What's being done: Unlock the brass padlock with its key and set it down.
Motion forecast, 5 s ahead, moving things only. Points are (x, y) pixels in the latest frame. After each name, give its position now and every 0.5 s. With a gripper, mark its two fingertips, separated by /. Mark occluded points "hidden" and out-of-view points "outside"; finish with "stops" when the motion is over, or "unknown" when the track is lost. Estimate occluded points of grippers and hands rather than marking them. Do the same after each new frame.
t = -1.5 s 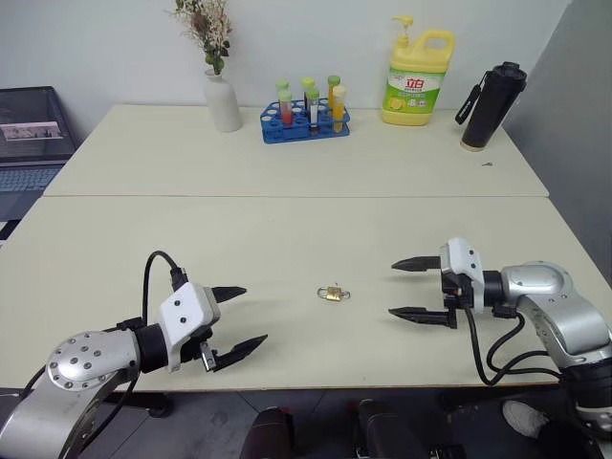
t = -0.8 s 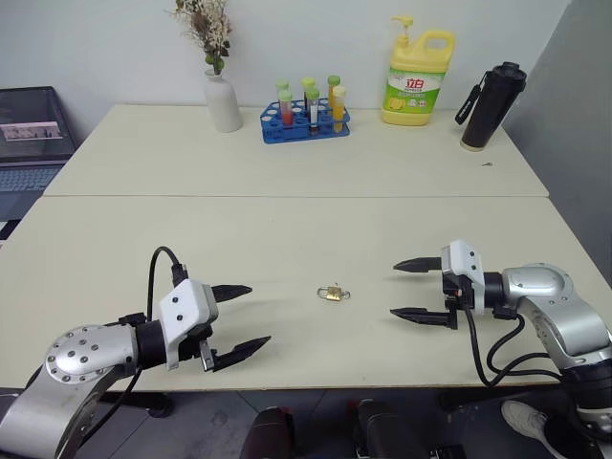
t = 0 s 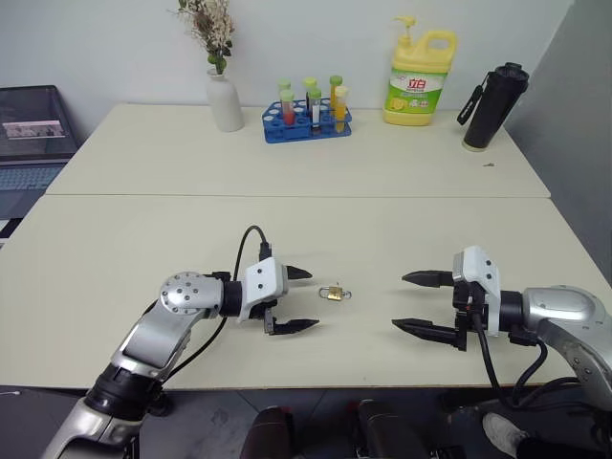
brass padlock: (331, 294) (331, 294) (331, 294) (333, 293) (335, 292) (335, 292) (332, 291) (329, 291) (324, 285) (323, 264) (322, 251)
small silver key: (346, 295) (347, 293) (348, 292) (348, 291) (351, 291) (350, 291) (347, 291) (343, 290) (339, 283) (341, 263) (340, 251)
left gripper: (313, 275)/(319, 321) (324, 281)/(329, 312) (336, 286)/(338, 302) (343, 287)/(345, 303) (341, 281)/(346, 311) (341, 276)/(348, 313) (339, 280)/(344, 306) (337, 283)/(340, 300) (334, 276)/(336, 292) (335, 254)/(336, 270) (335, 241)/(335, 257)
right gripper: (402, 277)/(391, 321) (403, 281)/(392, 325) (405, 285)/(393, 328) (406, 287)/(392, 330) (402, 285)/(389, 328) (400, 284)/(387, 328) (400, 284)/(387, 327) (400, 283)/(387, 326) (387, 270)/(374, 311) (363, 256)/(351, 292) (339, 245)/(330, 277)

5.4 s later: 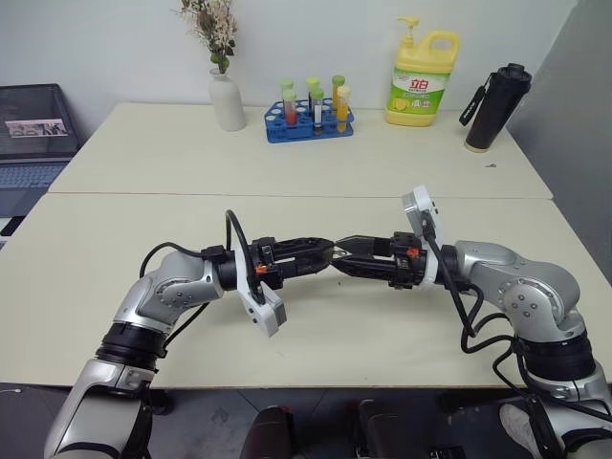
right gripper: (335, 243)/(330, 261) (335, 248)/(334, 255) (337, 247)/(334, 259) (336, 249)/(335, 256) (334, 252)/(334, 257) (335, 256)/(335, 260) (335, 256)/(335, 259) (355, 274)/(350, 305) (335, 247)/(328, 272) (327, 245)/(321, 265) (328, 249)/(323, 260)

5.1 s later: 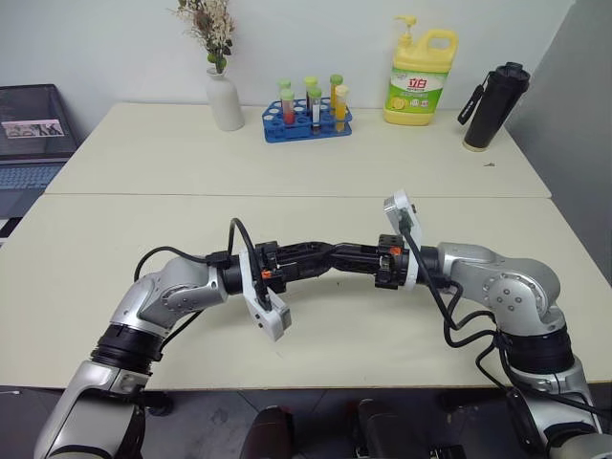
brass padlock: (323, 255) (318, 246) (326, 243) (330, 244) (332, 244) (329, 244) (333, 236) (335, 235) (336, 236) (336, 239) (334, 241)
left gripper: (336, 247)/(334, 262) (329, 217)/(334, 258) (326, 226)/(330, 251) (310, 233)/(316, 259) (290, 213)/(297, 234) (312, 228)/(312, 230) (323, 231)/(324, 240) (332, 242)/(335, 247) (332, 221)/(332, 227) (331, 217)/(332, 222) (327, 238)/(329, 243)
right gripper: (328, 250)/(324, 259) (323, 241)/(321, 251) (329, 240)/(327, 248) (333, 241)/(331, 249) (337, 239)/(335, 249) (334, 239)/(332, 249) (338, 231)/(335, 242) (341, 230)/(338, 241) (343, 233)/(339, 243) (342, 235)/(338, 247) (341, 238)/(338, 248)

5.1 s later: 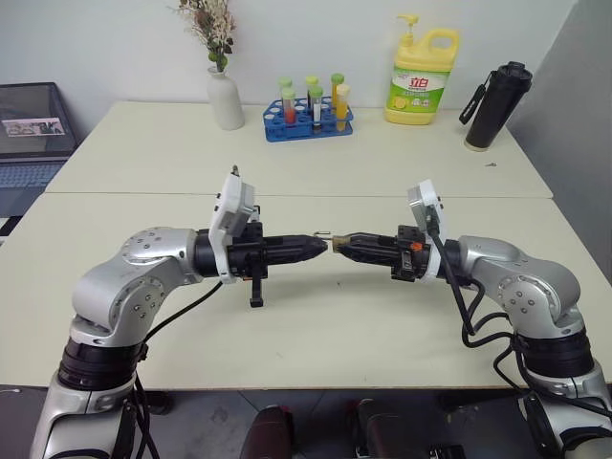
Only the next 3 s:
brass padlock: (334, 241) (332, 253) (329, 268) (326, 282) (325, 289) (326, 292) (326, 296)
left gripper: (326, 242)/(328, 248) (312, 255)/(316, 270) (295, 274)/(301, 301) (277, 294)/(285, 332) (270, 290)/(281, 340) (264, 288)/(277, 336) (258, 285)/(274, 332)
right gripper: (340, 238)/(338, 249) (337, 251)/(334, 261) (334, 265)/(331, 275) (331, 280)/(328, 289) (344, 277)/(339, 295) (363, 269)/(354, 298) (381, 261)/(369, 302)

